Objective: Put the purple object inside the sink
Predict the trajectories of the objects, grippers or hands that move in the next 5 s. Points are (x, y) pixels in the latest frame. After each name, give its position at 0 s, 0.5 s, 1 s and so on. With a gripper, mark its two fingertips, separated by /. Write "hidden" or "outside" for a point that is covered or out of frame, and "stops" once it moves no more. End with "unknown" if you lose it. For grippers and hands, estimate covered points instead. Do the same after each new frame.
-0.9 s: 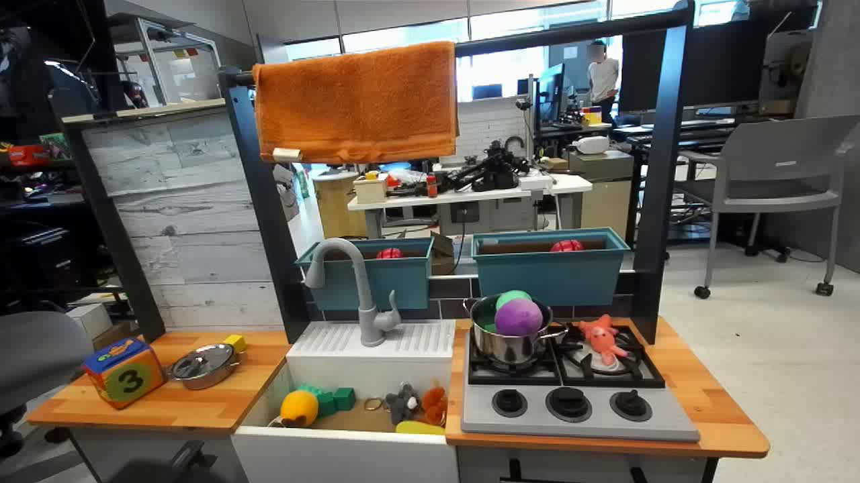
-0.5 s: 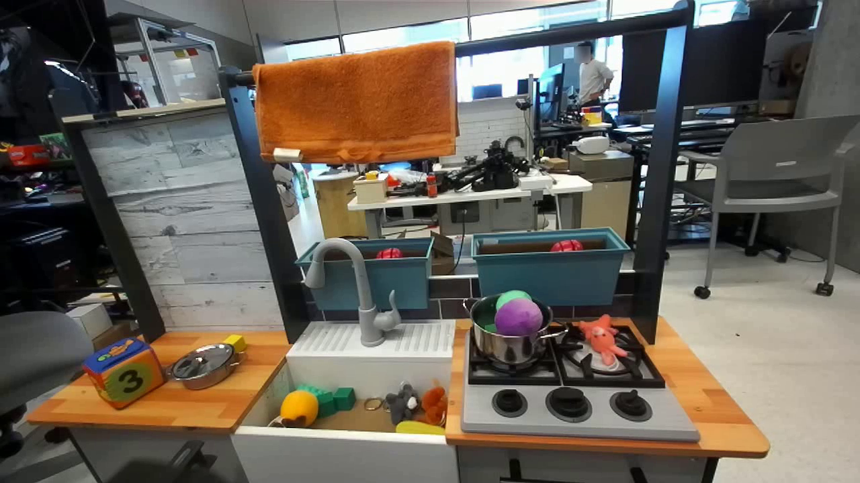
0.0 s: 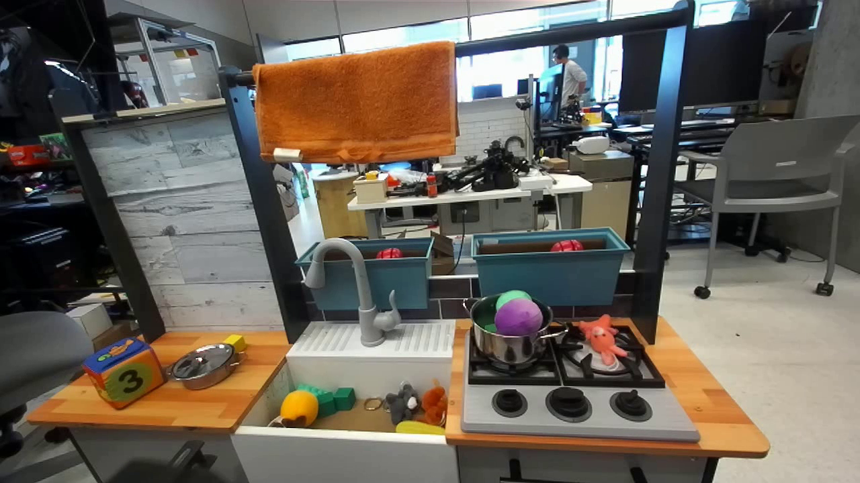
gripper: outside outside (241, 164)/(191, 139) (345, 203)/(311, 167) (425, 244)/(401, 207) (477, 243)/(463, 207) (498, 274)/(496, 238) (509, 296)/(516, 262) (506, 320)/(521, 289) (511, 316)/(530, 286) (502, 325)/(524, 298)

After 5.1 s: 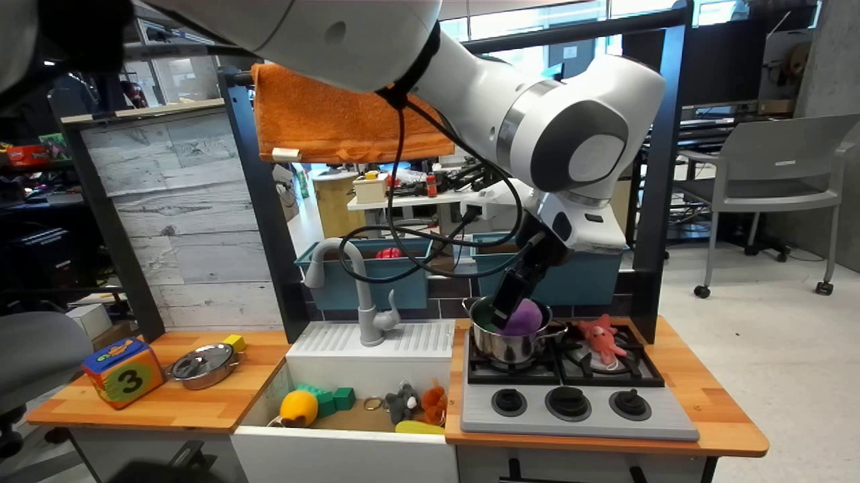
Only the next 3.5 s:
purple plush ball: (519, 319) (517, 319) (518, 320) (492, 309) (449, 288) (437, 323) (393, 374) (341, 384)
gripper: (499, 325)/(522, 299) (498, 322)/(515, 305) (506, 311)/(508, 309) (476, 290)/(476, 290) (428, 267)/(428, 266) (410, 272)/(410, 271) (405, 281)/(410, 272) (403, 280)/(413, 262)

